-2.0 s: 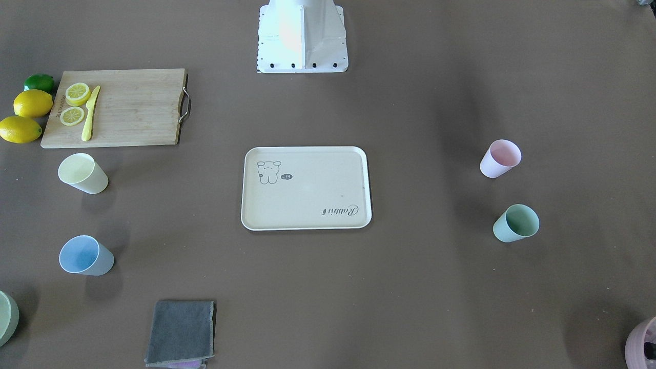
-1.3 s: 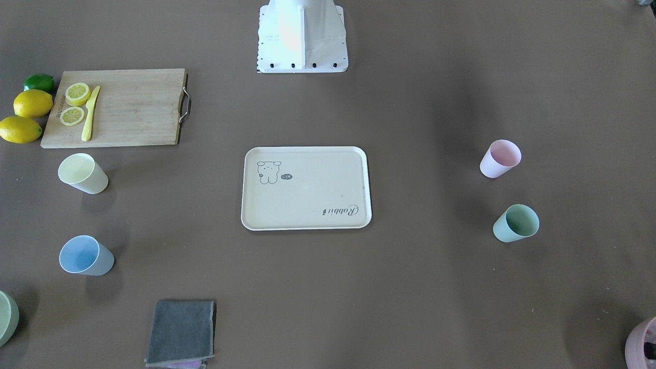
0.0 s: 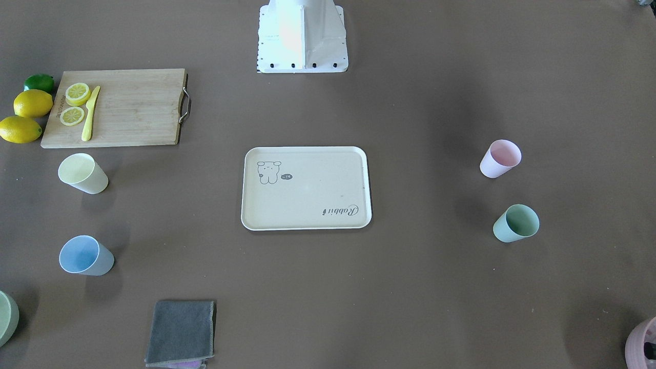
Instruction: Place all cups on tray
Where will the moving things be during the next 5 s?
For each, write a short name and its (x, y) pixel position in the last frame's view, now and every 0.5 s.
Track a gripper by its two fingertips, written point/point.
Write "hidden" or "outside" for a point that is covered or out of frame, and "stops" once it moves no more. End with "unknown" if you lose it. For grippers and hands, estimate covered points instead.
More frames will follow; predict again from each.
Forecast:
green cup: (516, 223) (516, 223) (516, 223) (516, 223) (515, 223) (512, 220) (508, 217) (460, 211) (382, 198) (372, 199) (361, 201)
robot's left gripper: outside outside outside/(640, 176) (597, 218)/(559, 210) (561, 228)/(525, 221) (545, 226)/(517, 220) (519, 223)/(518, 223) (478, 217)/(477, 217) (394, 201)/(393, 201) (359, 192)/(358, 191) (359, 193)/(358, 193)
robot's right gripper: outside outside (3, 184)/outside (40, 195)/outside (43, 196)/outside (42, 196)/outside (41, 196)/outside (37, 199)/outside (44, 210)/outside (50, 222)/(0, 228) (56, 236)/(6, 242)

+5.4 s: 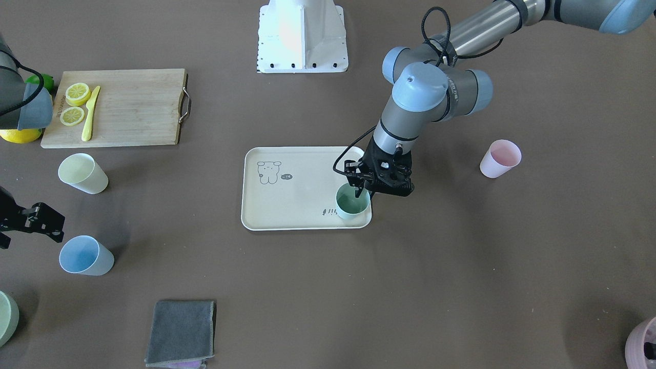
blue cup: (86, 255) (86, 255) (86, 255) (115, 248) (156, 237) (197, 226) (225, 216) (250, 207) (260, 203) stops
robot's left gripper: (366, 196)/(360, 195) (386, 198)/(351, 191) (408, 204)/(370, 195) (421, 208)/(382, 198) (448, 214)/(409, 203) (476, 215)/(436, 204) (494, 216)/(455, 203) (497, 216)/(456, 203) (516, 194)/(477, 183) (558, 169)/(520, 162) (555, 162)/(518, 155)
robot's right gripper: (59, 238)/(10, 244) (64, 247)/(15, 253) (83, 253)/(41, 258) (90, 256)/(62, 258) (107, 251)/(106, 251) (181, 229)/(180, 229) (244, 204)/(241, 204) (263, 196)/(242, 193) (253, 179)/(212, 175) (184, 190)/(137, 191) (124, 189)/(74, 194)

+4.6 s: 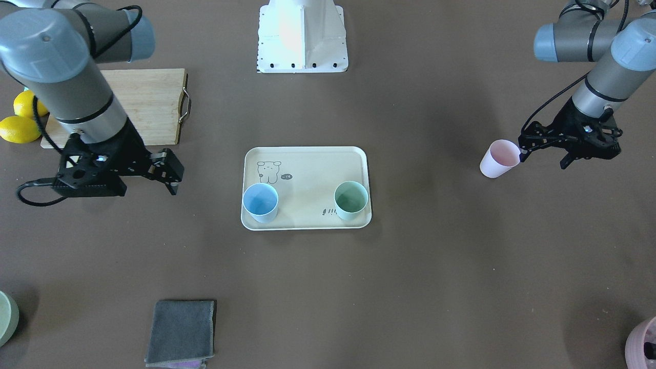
pink cup: (500, 159) (500, 159) (499, 156) (477, 153) (427, 151) (382, 152) (350, 156) stops
pale yellow cup: hidden (83, 173) (83, 173) (83, 173) (83, 173) (83, 173) (83, 173) (83, 173) (83, 173) (83, 173) (98, 173)
robot's left gripper: (561, 167)/(523, 160) (552, 162)/(516, 155) (533, 163)/(504, 156) (502, 157)/(500, 157) (448, 156)/(446, 155) (385, 156)/(384, 156) (364, 158)/(361, 158) (374, 155)/(351, 152) (416, 158)/(375, 150) (421, 159)/(380, 151) (421, 160)/(380, 151)
robot's right gripper: (172, 191)/(125, 192) (121, 189)/(70, 195) (106, 189)/(56, 195) (88, 189)/(37, 195) (54, 183)/(6, 189) (27, 172)/outside (22, 170)/outside (24, 168)/outside (40, 169)/outside (65, 171)/(21, 173) (83, 178)/(47, 179)

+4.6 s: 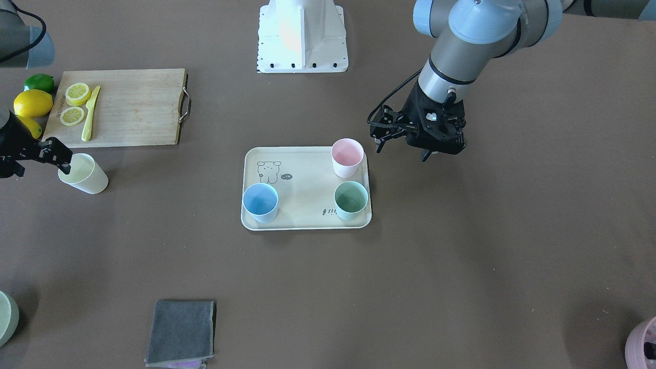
pale yellow cup: (83, 173) (100, 173) (117, 172) (140, 170) (200, 163) (261, 156) (269, 155) stops
robot's left gripper: (421, 159)/(380, 151) (421, 160)/(380, 151) (420, 160)/(380, 151) (420, 159)/(380, 151) (420, 160)/(380, 152) (421, 160)/(381, 152) (421, 160)/(381, 152) (455, 162)/(414, 154) (570, 167)/(525, 157) outside/(651, 148) outside
robot's right gripper: (67, 172)/(24, 174) (86, 178)/(53, 179) (86, 178)/(80, 178) (135, 174)/(133, 174) (223, 161)/(221, 161) (254, 149)/(252, 149) (262, 152)/(235, 149) (199, 160)/(157, 157) (58, 162)/(8, 165) outside outside

